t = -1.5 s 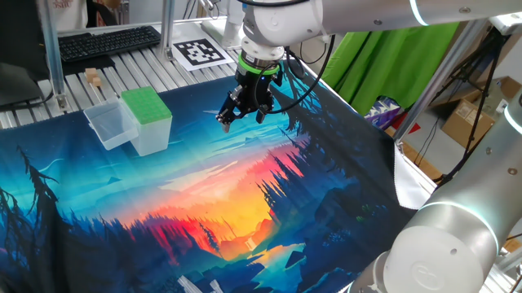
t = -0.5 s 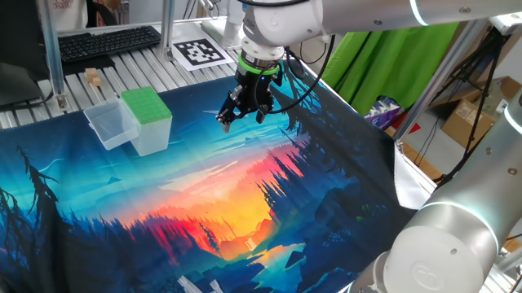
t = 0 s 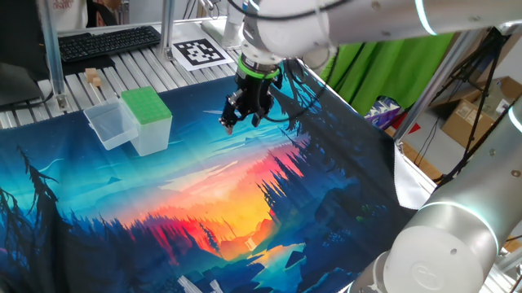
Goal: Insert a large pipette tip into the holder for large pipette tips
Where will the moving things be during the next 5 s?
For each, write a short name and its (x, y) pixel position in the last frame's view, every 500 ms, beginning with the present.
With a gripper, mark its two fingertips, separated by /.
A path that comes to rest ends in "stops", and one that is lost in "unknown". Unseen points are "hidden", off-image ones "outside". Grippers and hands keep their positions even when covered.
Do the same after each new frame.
gripper: (225, 131)/(254, 122) (231, 131)/(246, 126) (238, 128)/(239, 128) (237, 118)/(237, 118) (235, 113)/(235, 113) (234, 110)/(234, 110) (236, 108)/(236, 108) stops

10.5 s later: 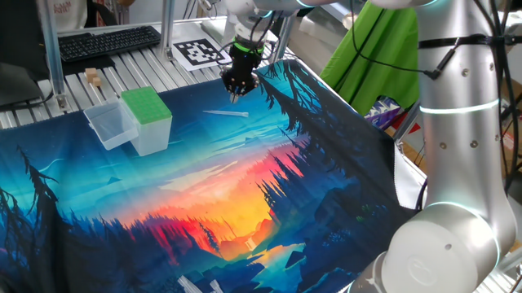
gripper: (233, 100)/(233, 100) (233, 102)/(233, 102) (231, 107)/(231, 107) (231, 107)/(231, 107) (234, 106)/(234, 106) (234, 105)/(234, 105) (233, 99)/(233, 99) (233, 92)/(233, 92) stops

